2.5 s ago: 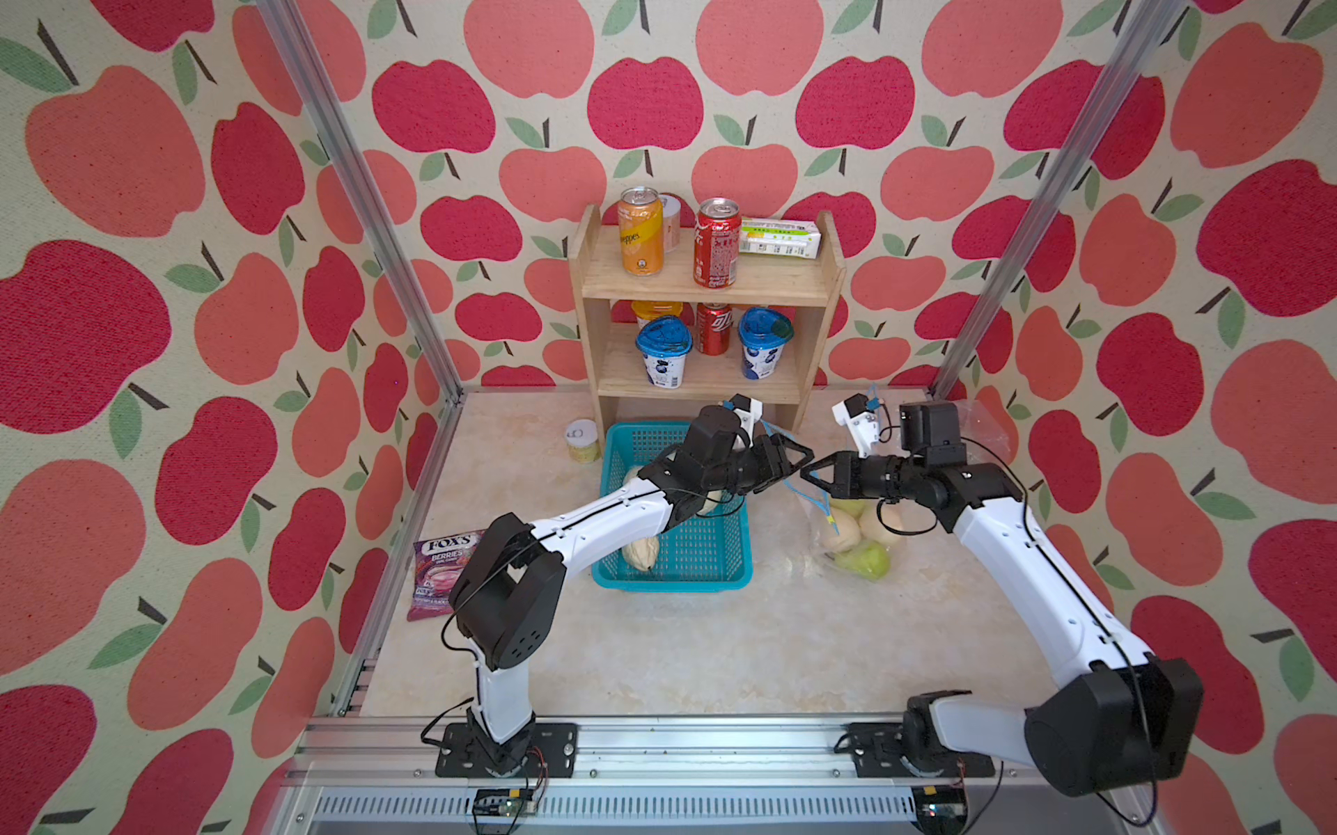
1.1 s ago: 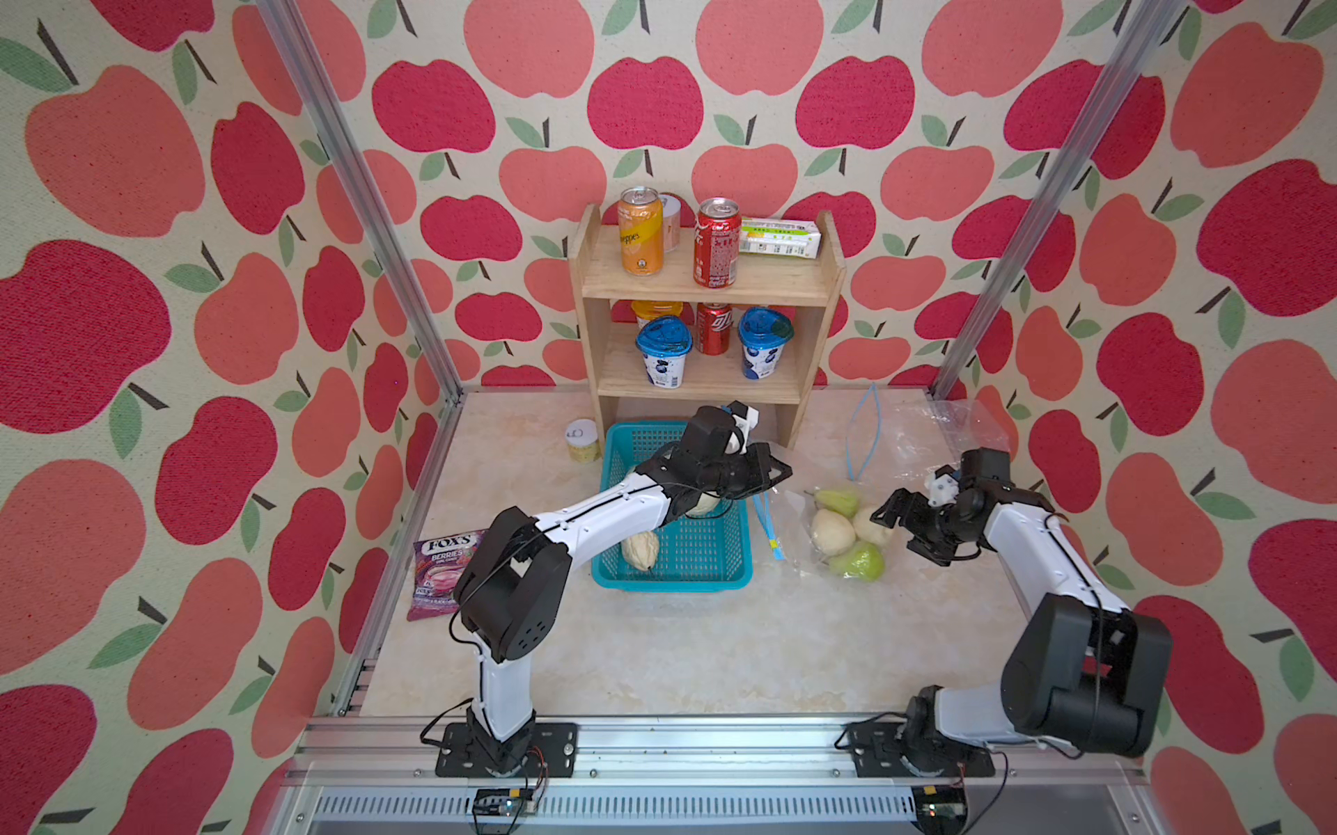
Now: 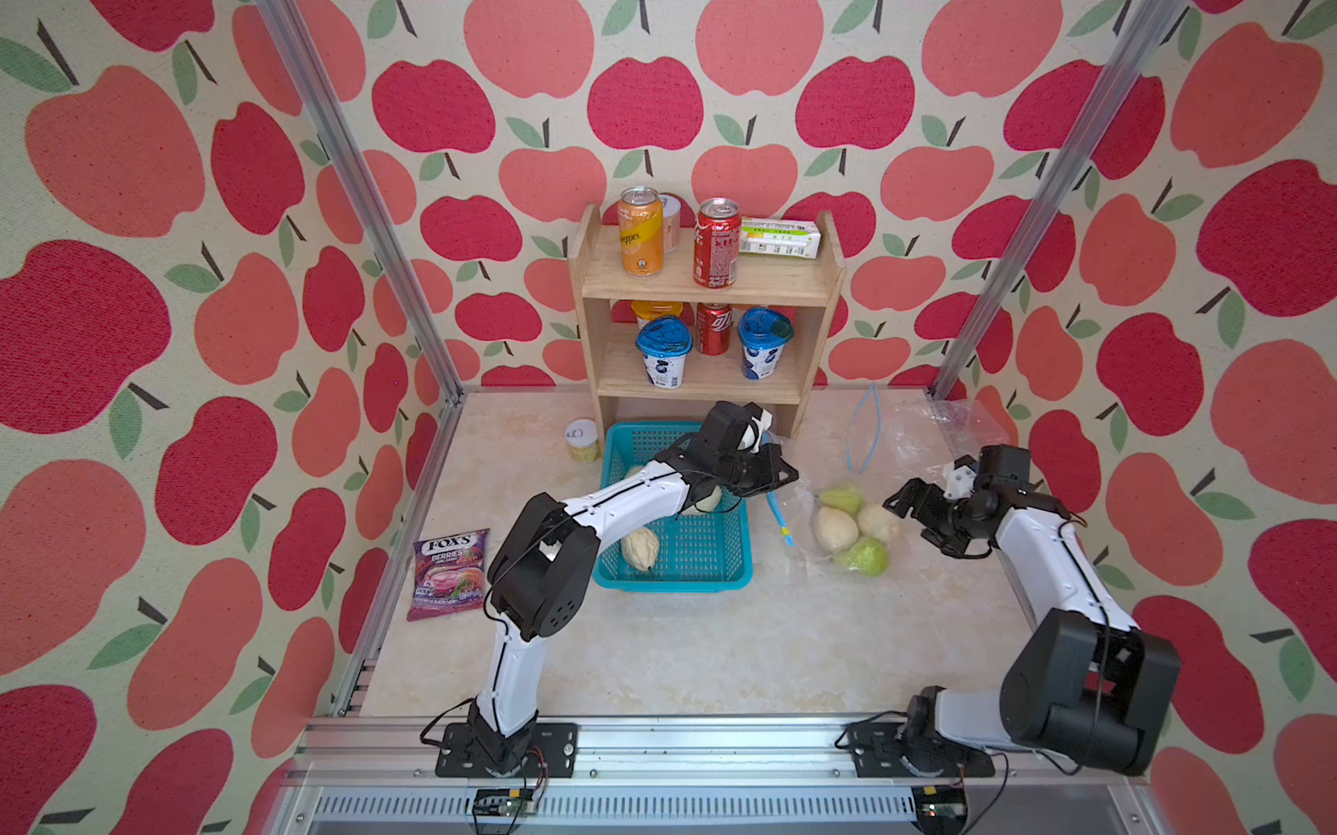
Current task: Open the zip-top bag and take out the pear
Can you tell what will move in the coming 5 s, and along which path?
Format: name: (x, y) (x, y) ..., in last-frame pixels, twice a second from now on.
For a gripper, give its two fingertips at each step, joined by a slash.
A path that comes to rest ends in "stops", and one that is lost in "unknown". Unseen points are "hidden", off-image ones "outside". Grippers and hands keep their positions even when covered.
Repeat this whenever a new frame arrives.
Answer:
clear zip-top bag with blue zipper: (829, 524) (829, 524) (852, 521) (860, 528) (857, 528) (846, 524) (844, 507) (848, 491) (841, 507) stops
green pear: (863, 555) (861, 555) (890, 558) (902, 570) (901, 568) (892, 558) (893, 527) (899, 504) (883, 538) (878, 549) (877, 549)
cream pear: (836, 528) (834, 528) (857, 537) (869, 547) (866, 546) (857, 539) (860, 517) (867, 498) (855, 517) stops
cream pear: (877, 522) (876, 520) (897, 521) (908, 531) (905, 531) (894, 521) (891, 489) (895, 464) (891, 501) (884, 511) (884, 511)
green pear: (842, 499) (840, 499) (855, 508) (862, 516) (860, 515) (853, 509) (856, 487) (863, 467) (853, 487) stops
robot's left gripper: (797, 476)/(798, 476) (796, 476)/(797, 476) (812, 466)/(812, 465) (823, 488)/(824, 488) (813, 490)/(814, 490) (795, 493)/(796, 493) (797, 487)/(798, 487) (800, 480)/(808, 477) (799, 482)/(800, 482) stops
robot's right gripper: (889, 502)/(924, 530) (886, 520)/(895, 528) (925, 491)/(925, 491) (884, 479)/(929, 505) (916, 499)/(962, 531) (904, 534)/(917, 547) (911, 485)/(912, 485) (908, 439)/(908, 439) (878, 471)/(908, 486) (915, 510)/(948, 539) (909, 502)/(920, 514)

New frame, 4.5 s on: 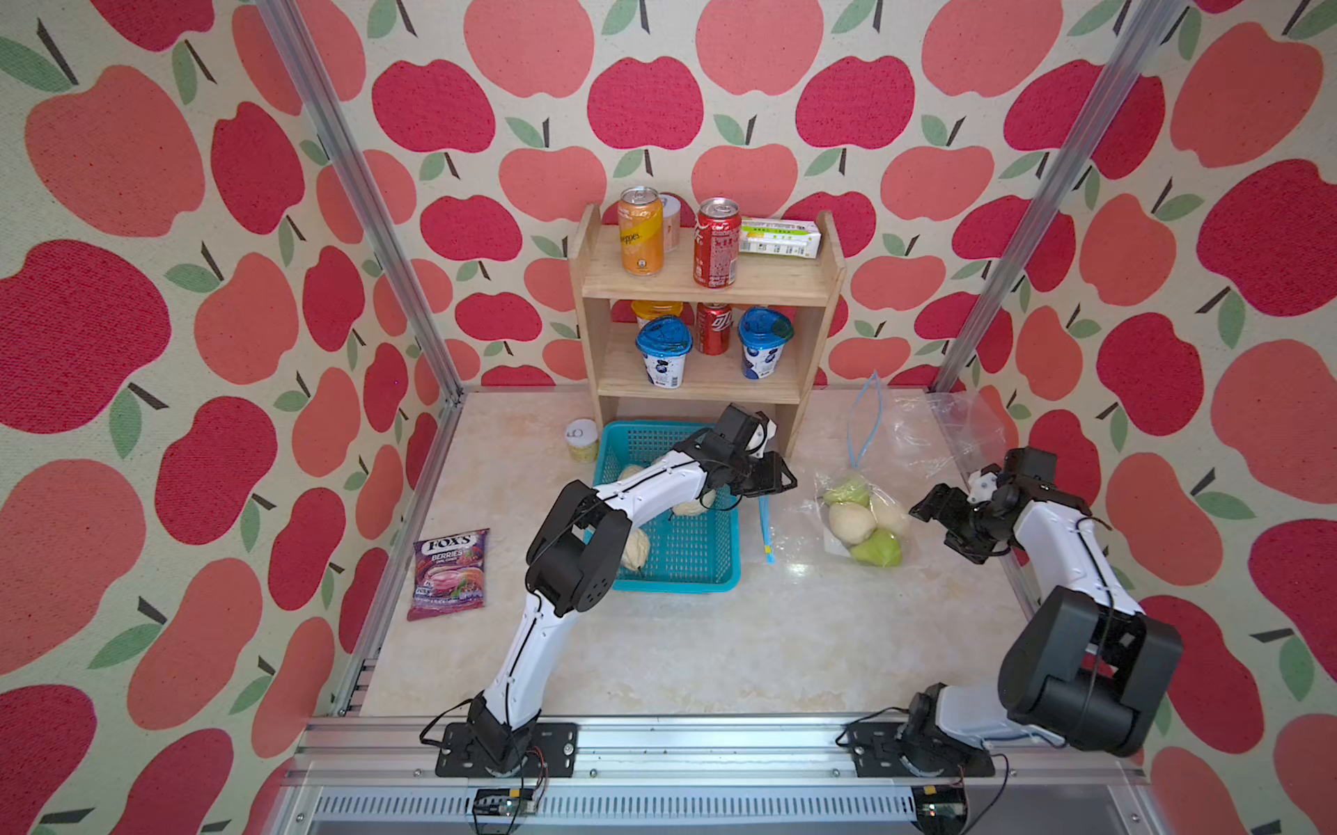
green pear: (877, 549) (877, 549) (886, 522) (876, 512) (867, 503) (844, 507) (817, 514) (791, 520) (788, 522) (797, 528) (798, 528)
cream pear: (850, 522) (850, 522) (856, 507) (852, 492) (847, 477) (837, 480) (825, 488) (813, 495) stops
cream pear: (884, 511) (884, 511) (896, 484) (889, 475) (881, 465) (869, 477) (856, 493) (842, 510) (843, 512) (848, 517) (852, 519)
green pear: (848, 495) (848, 495) (861, 476) (852, 463) (844, 449) (848, 460) (856, 476) (863, 492) stops
robot's right gripper: (915, 510)/(947, 539) (910, 503)/(918, 511) (915, 464)/(915, 464) (884, 436)/(884, 436) (865, 433)/(866, 433) (880, 409)/(880, 409) (879, 435)/(879, 435) (891, 471)/(931, 487) (881, 478)/(896, 486) (886, 510)/(895, 517) (884, 511)/(895, 519)

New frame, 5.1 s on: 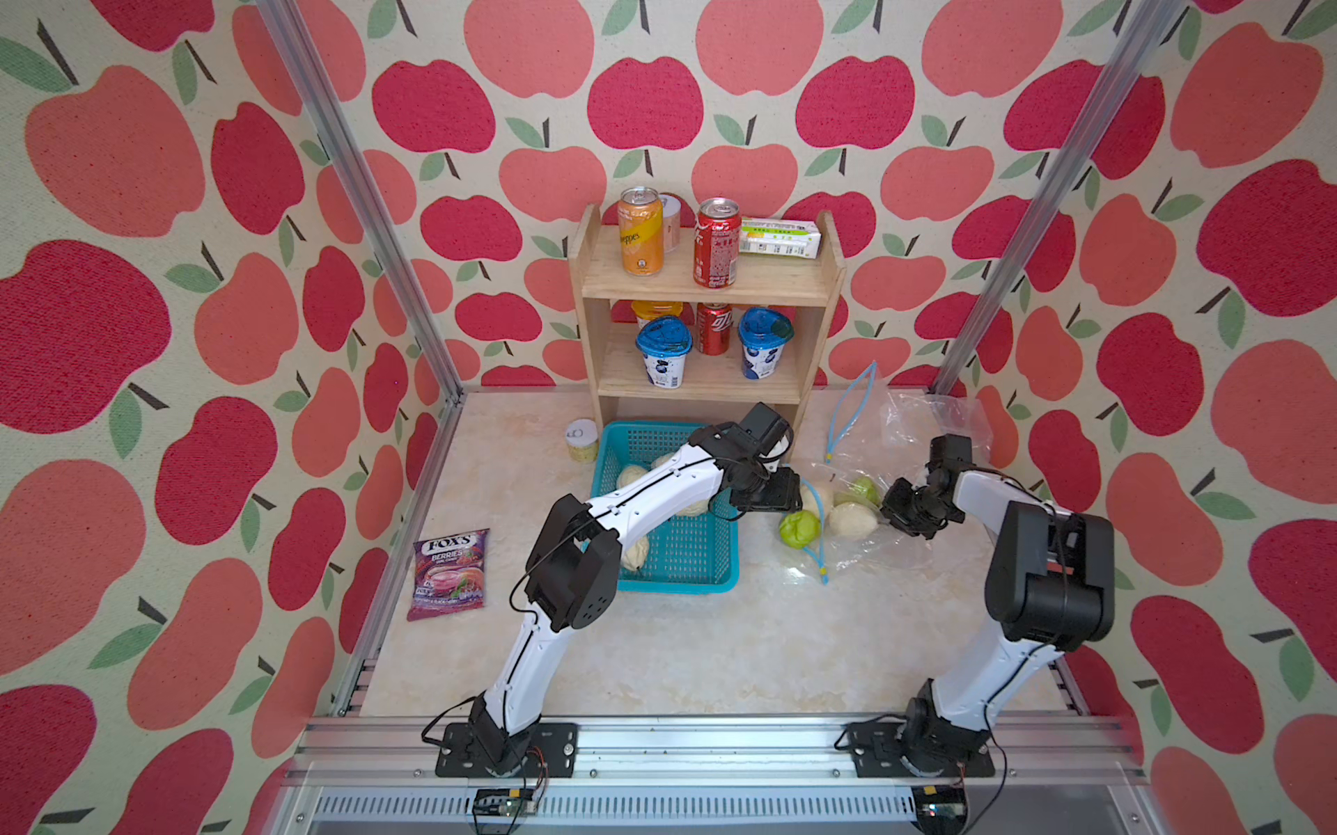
green pear: (798, 528) (798, 530) (798, 530) (794, 530) (778, 519) (742, 466) (660, 514) (687, 568) stops
robot's left gripper: (772, 507)/(801, 508) (773, 525)/(811, 525) (781, 525)/(817, 523) (783, 534)/(815, 531) (776, 524)/(807, 524) (717, 476)/(751, 474) (644, 516)/(683, 511) (700, 500)/(732, 500) (769, 530)/(792, 530) (787, 527)/(803, 525) (790, 523)/(819, 517)

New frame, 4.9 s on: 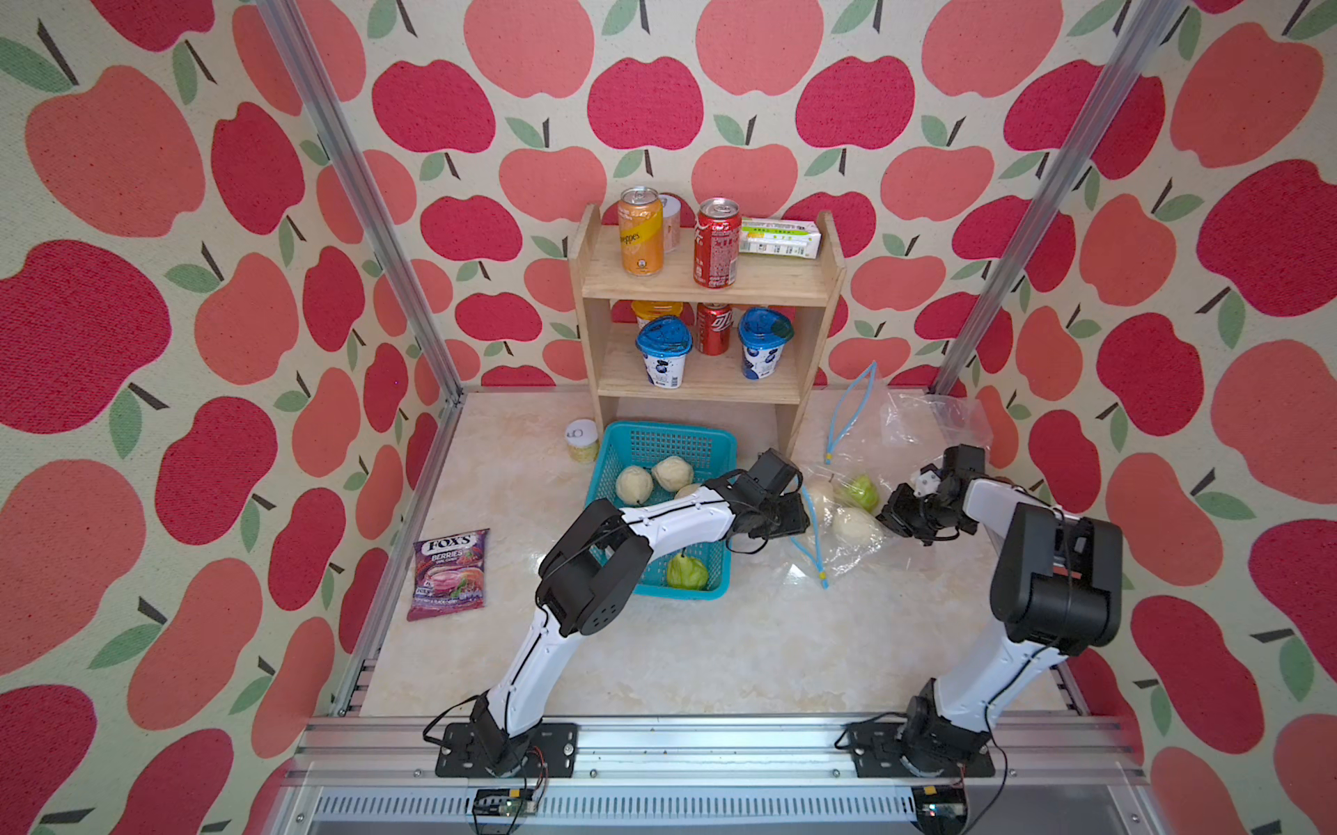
cream pear: (815, 503) (818, 502) (821, 501) (823, 504) (818, 508) hidden hidden hidden (681, 536) hidden hidden
robot's left gripper: (792, 526)/(810, 523) (792, 517)/(832, 511) (794, 506)/(837, 504) (800, 504)/(832, 508) (800, 503)/(836, 509) (784, 514)/(822, 527) (681, 473)/(720, 476) (632, 512)/(679, 509) (694, 510)/(730, 511) (782, 531)/(808, 529) (786, 502)/(800, 499)

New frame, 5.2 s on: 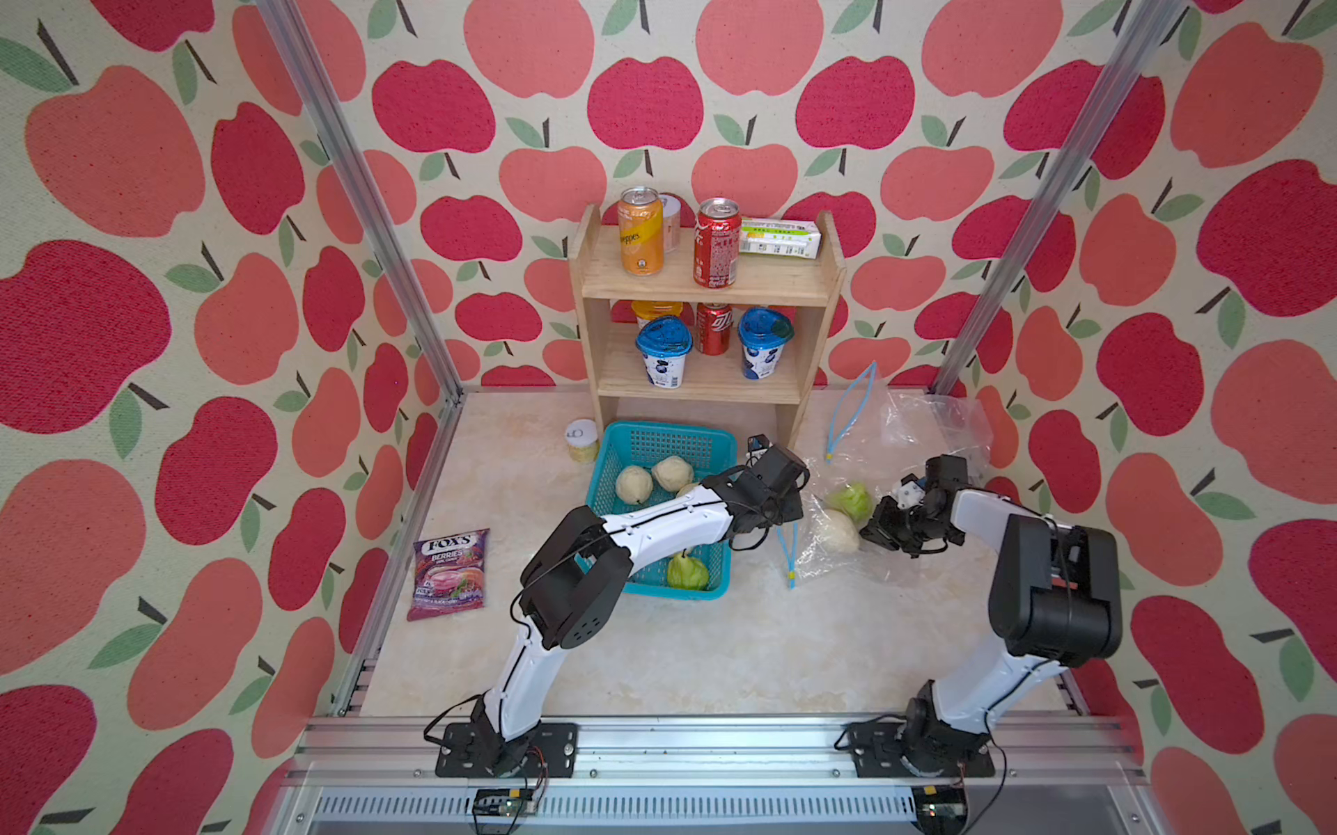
cream pear: (833, 530) (836, 530) (842, 532) (842, 532) (834, 532) (820, 532) stops
robot's left gripper: (781, 504)/(792, 502) (786, 513)/(798, 511) (791, 529)/(829, 525) (815, 533)/(857, 528) (823, 530)/(851, 528) (806, 527)/(837, 526) (789, 531)/(823, 530) (777, 526)/(816, 523) (797, 526)/(825, 523) (804, 523)/(834, 519) (801, 538)/(838, 534)

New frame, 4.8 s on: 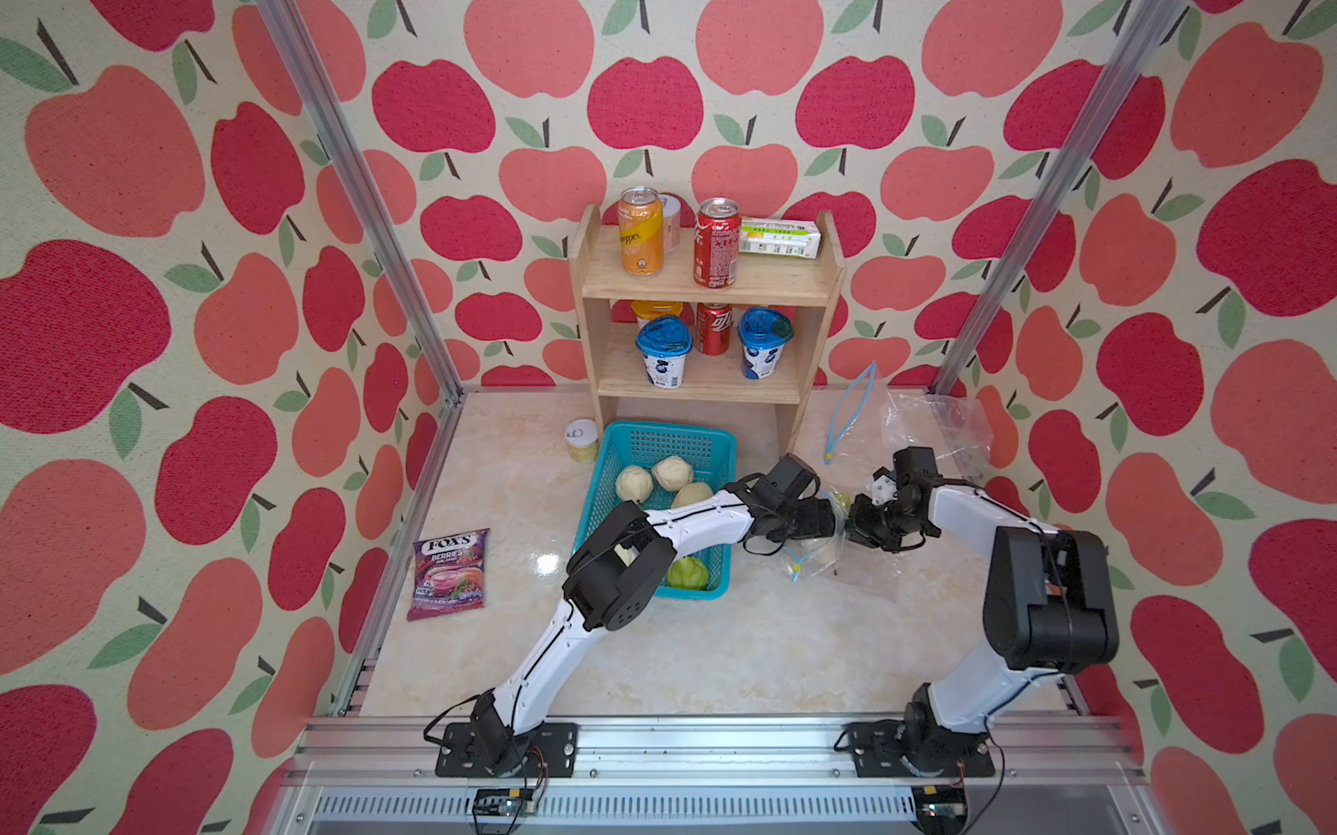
cream pear: (817, 526) (815, 530) (806, 539) (821, 529) (794, 489) (698, 493) (643, 511) (653, 520) (653, 520) (650, 511) (650, 509)
robot's left gripper: (802, 531)/(838, 527) (804, 542)/(833, 539) (792, 534)/(821, 532) (803, 525)/(829, 526) (798, 480)/(822, 486) (650, 471)/(680, 466) (608, 510)/(649, 497) (676, 500)/(719, 498) (745, 521)/(781, 518) (789, 532)/(799, 531) (790, 540)/(795, 539)
robot's right gripper: (842, 531)/(842, 531) (842, 533)/(842, 533) (848, 535)/(848, 536) (849, 534)/(849, 534) (850, 533)/(850, 533) (852, 528)/(856, 531) (834, 518)/(861, 530) (835, 516)/(875, 528) (892, 481)/(931, 500) (887, 485)/(919, 501) (841, 485)/(867, 495)

